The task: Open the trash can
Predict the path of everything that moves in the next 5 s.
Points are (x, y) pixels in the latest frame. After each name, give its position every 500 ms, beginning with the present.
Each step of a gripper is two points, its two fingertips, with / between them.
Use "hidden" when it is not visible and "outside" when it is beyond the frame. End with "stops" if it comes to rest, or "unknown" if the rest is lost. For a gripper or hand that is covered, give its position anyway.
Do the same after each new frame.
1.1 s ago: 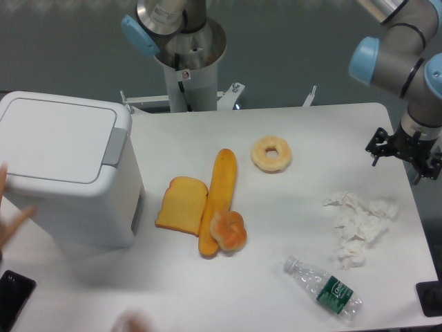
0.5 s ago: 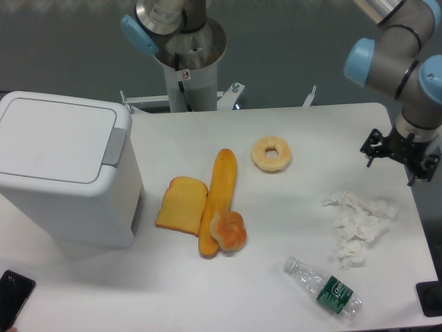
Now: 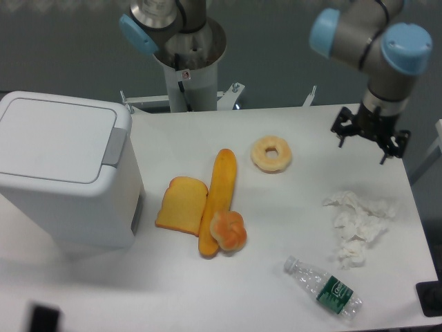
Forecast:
white trash can lid: (56, 140) (56, 140) (56, 140) (56, 140) (56, 140) (56, 140) (56, 140) (56, 140) (56, 140) (56, 140) (33, 127)
gripper: (381, 159)/(343, 145) (351, 151)/(310, 139) (329, 137)/(321, 136) (310, 122)/(310, 122) (300, 105)/(300, 105) (271, 81)/(271, 81) (204, 92)/(204, 92) (138, 139)/(138, 139) (121, 152)/(121, 152) (116, 151)/(116, 151) (117, 154)/(117, 154)

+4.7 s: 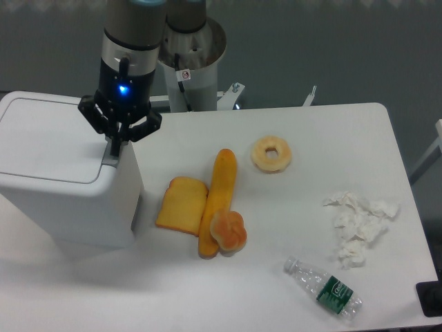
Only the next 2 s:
white trash can lid: (56, 140) (22, 121) (2, 111) stops
gripper: (116, 152)/(116, 152) (117, 153)/(117, 153) (134, 152)/(104, 144) (247, 155)/(199, 150) (332, 179)/(291, 166)

